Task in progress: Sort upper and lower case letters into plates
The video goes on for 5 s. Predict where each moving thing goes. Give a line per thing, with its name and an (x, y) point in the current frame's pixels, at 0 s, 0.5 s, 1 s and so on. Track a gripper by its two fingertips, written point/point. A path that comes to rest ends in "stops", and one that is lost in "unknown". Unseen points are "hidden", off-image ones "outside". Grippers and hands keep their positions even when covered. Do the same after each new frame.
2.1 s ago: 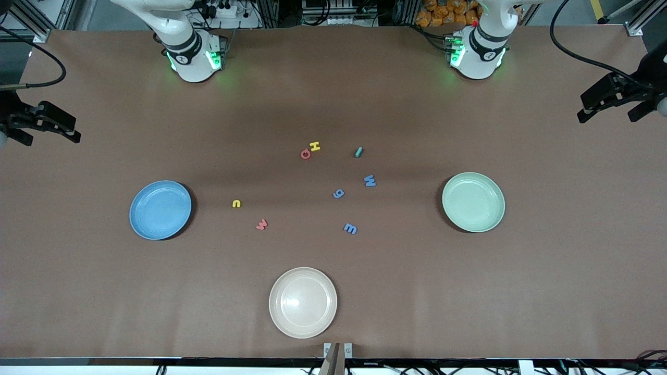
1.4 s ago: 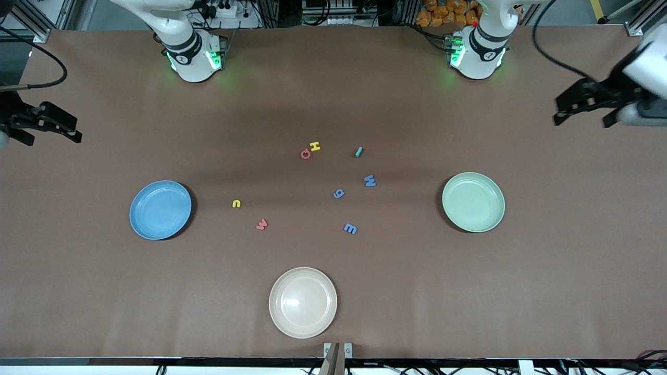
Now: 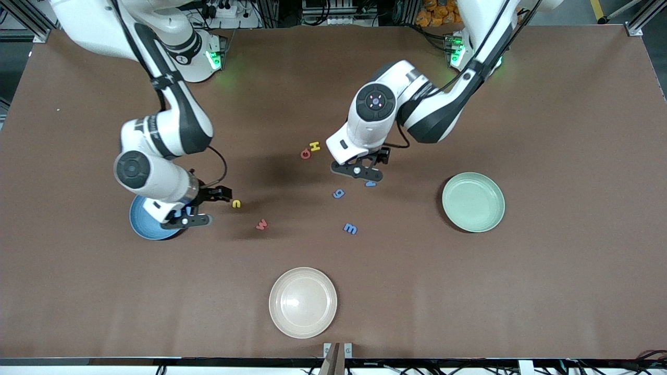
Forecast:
yellow letter u: (237, 203) (237, 203) (237, 203) (237, 203) (237, 203) (237, 203) (236, 204) hidden hidden (143, 219) (145, 220)
robot's left gripper: (342, 155)/(372, 162) (340, 162)/(366, 171) (345, 156)/(369, 165) (340, 147)/(363, 156) (349, 149)/(364, 154) (355, 151)/(360, 153) (358, 152)/(361, 153) (406, 172)/(409, 173) (462, 190)/(464, 192) (457, 186)/(473, 197) (397, 176)/(424, 186)
robot's right gripper: (199, 202)/(227, 199) (222, 207)/(249, 203) (223, 205)/(248, 201) (223, 202)/(248, 201) (221, 203)/(247, 202) (224, 203)/(245, 203) (231, 205)/(238, 205) (223, 209)/(230, 209) (179, 214)/(188, 214) (132, 216)/(145, 214) (128, 217)/(158, 212)

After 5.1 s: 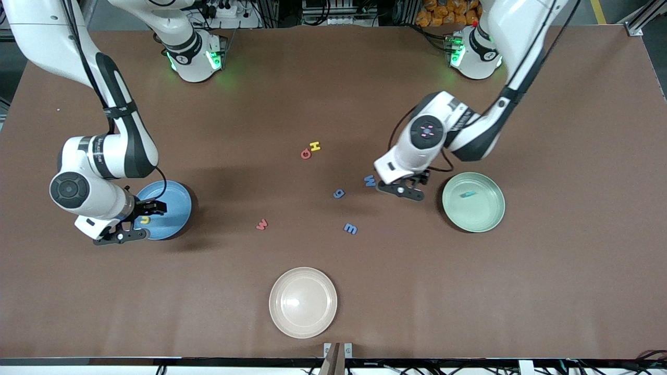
robot's left gripper: (385, 175)/(412, 182) (352, 181)/(379, 178) (355, 195)/(379, 185) (356, 192)/(380, 182) (359, 190)/(379, 182) (361, 190)/(375, 184) (361, 189)/(374, 183) (362, 187)/(371, 184) (372, 190)/(382, 187) (427, 203)/(437, 203) (456, 201)/(466, 202)
robot's right gripper: (130, 217)/(160, 212) (137, 217)/(167, 213) (139, 218)/(168, 213) (157, 218)/(185, 215) (182, 222)/(210, 223) (202, 225)/(229, 230) (234, 226)/(260, 237) (264, 237)/(290, 246) (265, 241)/(291, 250) (301, 236)/(330, 235) (310, 240)/(336, 230)

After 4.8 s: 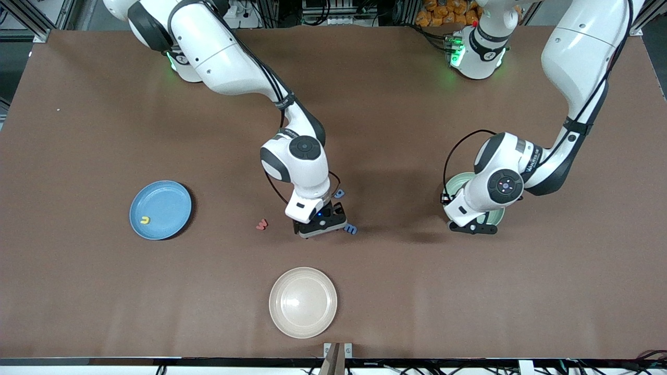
robot's left gripper: (450, 204)/(461, 204) (462, 198)/(472, 199) (456, 194)/(473, 196) (444, 192)/(472, 195) (405, 190)/(433, 191) stops
robot's right gripper: (307, 237)/(335, 229) (324, 239)/(350, 226) (329, 237)/(353, 223) (332, 236)/(353, 220) (338, 234)/(357, 217) (341, 236)/(361, 219) (343, 238)/(363, 220) (341, 239)/(362, 221) (347, 237)/(360, 226) (351, 235)/(359, 229) (347, 233)/(354, 228)

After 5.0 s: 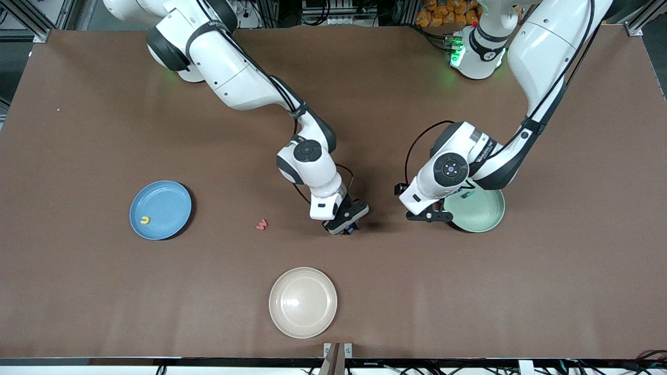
blue letter m: (351, 227) hidden hidden hidden hidden (174, 209) (174, 209) (174, 209) (174, 209) (174, 209) hidden
robot's left gripper: (403, 194)/(431, 195) (402, 194)/(430, 195) (399, 194)/(427, 195) (369, 184)/(397, 186) (326, 165)/(352, 177) (298, 147)/(315, 167) (306, 143)/(316, 166) (309, 136)/(316, 158) (313, 135)/(319, 156) (313, 138)/(316, 153) (312, 142)/(315, 151)
robot's right gripper: (347, 233)/(355, 228) (335, 232)/(343, 228) (272, 237)/(282, 234) (180, 235)/(189, 232) (167, 216)/(175, 215) (155, 213)/(171, 210) (144, 214)/(172, 209) stops

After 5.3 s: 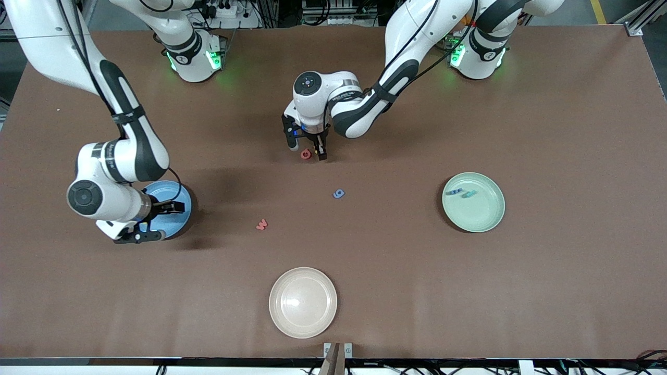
robot's left gripper: (318, 145)/(321, 154) (330, 150)/(333, 159) (367, 167)/(370, 178) (418, 179)/(422, 191) (471, 191)/(476, 202) (485, 199)/(490, 209) (484, 194)/(494, 214) (481, 192)/(494, 217) (457, 192)/(472, 217) (422, 194)/(443, 215) (406, 199)/(428, 219)
robot's right gripper: (153, 213)/(181, 210) (180, 210)/(207, 211) (210, 207)/(236, 213) (258, 203)/(280, 217) (298, 187)/(317, 206) (324, 184)/(341, 203) (330, 178)/(348, 196) (327, 181)/(345, 199) (332, 186)/(343, 197) (338, 189)/(343, 194) (313, 200)/(319, 205)

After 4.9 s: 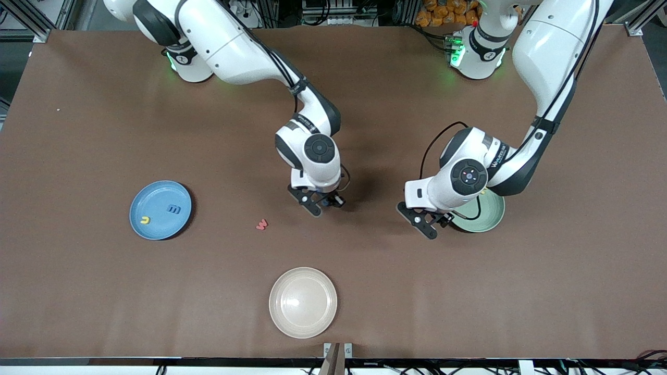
robot's left gripper: (410, 199)/(432, 219) (378, 192)/(401, 210) (321, 166)/(346, 179) (292, 151)/(318, 156) (290, 157)/(315, 160) (293, 160)/(311, 161) (294, 158)/(310, 159) (296, 155)/(309, 156) (298, 156)/(308, 156) (327, 180)/(337, 182) (380, 190)/(390, 194)
robot's right gripper: (323, 197)/(329, 202) (258, 210)/(265, 214) (178, 201)/(186, 203) (148, 201)/(156, 203) (142, 201)/(166, 205) (139, 201)/(167, 206) (140, 201)/(168, 206) (140, 201)/(168, 206) (145, 203)/(173, 208) (176, 213)/(203, 222) (233, 219)/(255, 233)

